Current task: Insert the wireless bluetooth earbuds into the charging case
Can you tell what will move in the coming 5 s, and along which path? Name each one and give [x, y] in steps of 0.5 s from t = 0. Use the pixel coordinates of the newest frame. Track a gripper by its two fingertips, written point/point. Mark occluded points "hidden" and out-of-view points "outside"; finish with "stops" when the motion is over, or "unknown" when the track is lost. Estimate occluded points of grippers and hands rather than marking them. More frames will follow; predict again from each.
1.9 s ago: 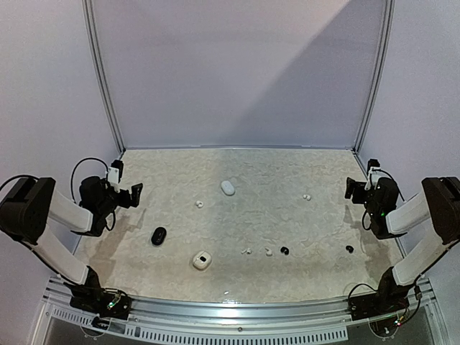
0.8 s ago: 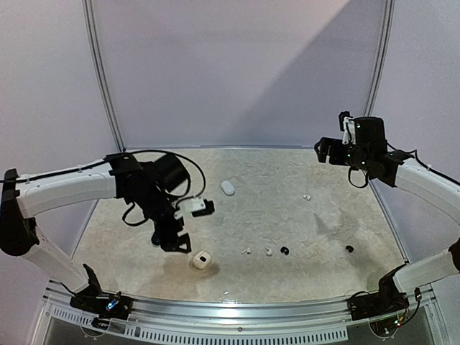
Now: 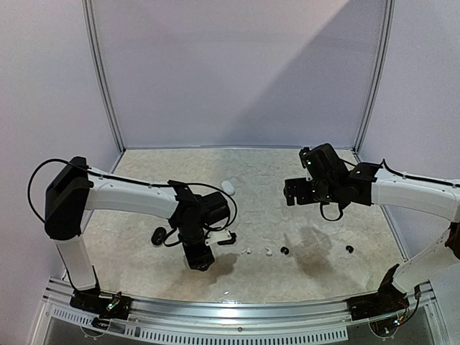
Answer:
white earbud charging case: hidden hidden [193, 224] [192, 197] [190, 179] [189, 176] [198, 167] [197, 128] [192, 129] [191, 131] [190, 132]
robot's left gripper: [198, 252]/[205, 271] [199, 253]/[205, 267] [195, 236]/[199, 252] [186, 176]/[184, 199] [192, 167]/[190, 189] [191, 167]/[190, 189] [165, 152]/[177, 190] [177, 149]/[175, 165] [185, 138]/[182, 152] [185, 138]/[184, 144] [184, 137]/[183, 144]
robot's right gripper: [284, 192]/[313, 188] [284, 191]/[313, 188] [275, 174]/[304, 171] [227, 165]/[245, 161] [193, 182]/[206, 178] [190, 181]/[195, 180] [201, 174]/[204, 171] [207, 133]/[206, 127] [199, 137]/[199, 130] [198, 141]/[197, 134] [197, 140]/[197, 133]

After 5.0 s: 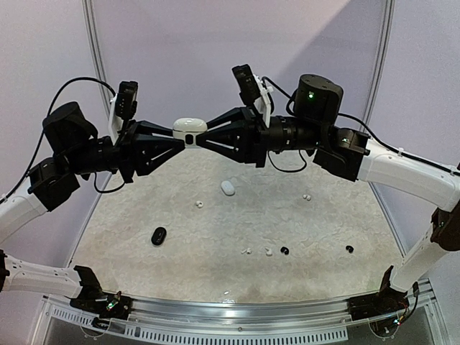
white earbud charging case: [190, 132] [188, 133] [187, 133] [183, 135] [184, 143] [187, 153] [192, 174] [191, 172] [190, 170] [190, 175] [190, 176]
robot's left gripper: [185, 137]/[183, 145] [187, 137]/[185, 146] [188, 139]/[187, 145] [185, 140]/[185, 149] [184, 145]/[185, 156] [185, 154]/[186, 165] [192, 180]/[191, 191] [190, 174]/[190, 182] [189, 173]/[189, 182] [188, 177]/[188, 186] [188, 180]/[188, 189]
robot's right gripper: [197, 140]/[197, 133] [195, 139]/[195, 132] [194, 141]/[194, 130] [191, 145]/[194, 126] [187, 152]/[190, 136] [186, 156]/[189, 140] [187, 139]/[193, 126] [188, 164]/[192, 139] [188, 172]/[193, 148] [188, 170]/[194, 150] [189, 165]/[196, 146]

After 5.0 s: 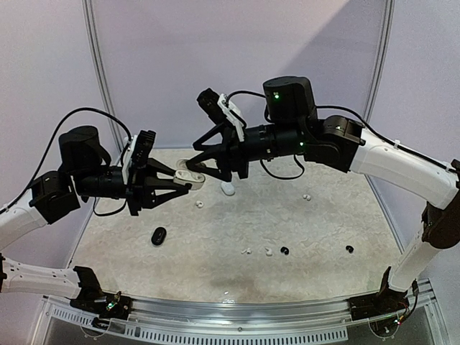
white earbud charging case: [190, 176] [191, 173] [180, 157] [164, 154] [161, 156] [160, 156] [161, 157] [161, 157] [161, 155] [160, 153] [164, 143]
white stemmed earbud: [247, 251] [247, 251] [247, 251] [247, 251] [247, 251] [247, 251] hidden hidden hidden hidden [183, 110]
robot's left gripper: [188, 180]/[188, 189] [190, 179]/[190, 186] [179, 161]/[181, 166] [162, 161]/[165, 164] [160, 164]/[163, 167] [160, 163]/[163, 167] [160, 164]/[163, 168] [160, 164]/[163, 168] [160, 164]/[163, 168] [160, 160]/[163, 165] [159, 147]/[162, 153]
robot's right gripper: [189, 165]/[196, 146] [186, 165]/[193, 147] [182, 147]/[192, 129] [243, 164]/[260, 163] [246, 232]/[258, 229] [242, 245]/[251, 242] [246, 250]/[253, 249] [246, 253]/[251, 252] [245, 251]/[249, 250] [235, 199]/[239, 196] [197, 121]/[201, 115]

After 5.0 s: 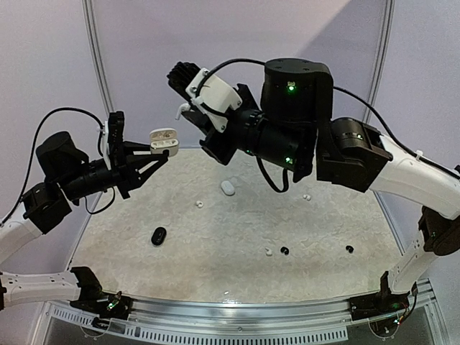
white stemmed earbud: [183, 110] hidden hidden hidden [170, 152] [181, 141] [162, 143] hidden hidden hidden hidden
robot's left gripper: [163, 150]/[166, 156] [164, 148]/[167, 156] [164, 148]/[167, 156] [165, 149]/[168, 157] [165, 154]/[167, 162] [166, 154]/[168, 164] [167, 152]/[169, 160] [167, 152]/[170, 159] [168, 153]/[171, 160] stops
robot's right gripper: [185, 114]/[189, 108] [154, 144]/[156, 137] [160, 135]/[162, 128] [168, 129]/[170, 122] [181, 130]/[184, 123] [183, 121]/[187, 114] [165, 123]/[168, 116] [165, 139]/[167, 132] [164, 142]/[166, 136] [166, 146]/[168, 139] [165, 149]/[167, 142]

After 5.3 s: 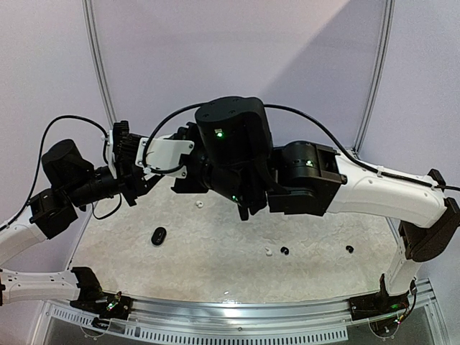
white stemmed earbud: hidden hidden hidden [169, 134] [162, 125] [150, 139] [153, 144] [155, 150] hidden hidden hidden
robot's left gripper: [170, 156]/[172, 163] [170, 157]/[173, 165] [169, 157]/[171, 165] [164, 150]/[167, 158] [161, 147]/[164, 156] [164, 152]/[167, 160] [166, 153]/[168, 161] stops
robot's right gripper: [164, 150]/[165, 143] [164, 150]/[166, 143] [169, 149]/[172, 142] [175, 126]/[179, 119] [170, 125]/[174, 118] [155, 149]/[158, 142] [162, 140]/[165, 133] [161, 145]/[164, 138] [165, 145]/[167, 139] stops

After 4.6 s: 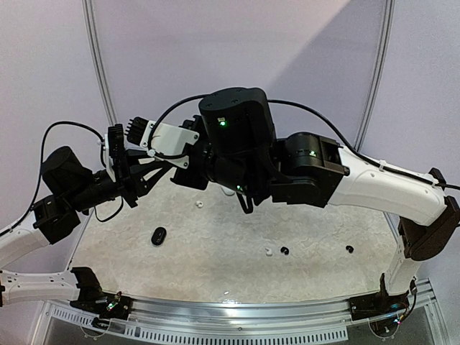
robot's left gripper: [168, 155]/[171, 163] [169, 156]/[171, 164] [170, 159]/[172, 166] [170, 159]/[173, 167] [170, 160]/[173, 167] [170, 159]/[173, 167] [171, 162]/[174, 169] [172, 163]/[175, 170] stops
robot's right gripper: [165, 145]/[168, 138] [164, 147]/[167, 140] [165, 150]/[168, 142] [165, 152]/[168, 142] [164, 153]/[168, 143] [164, 153]/[167, 144] [162, 158]/[164, 148] [163, 159]/[165, 148] stops

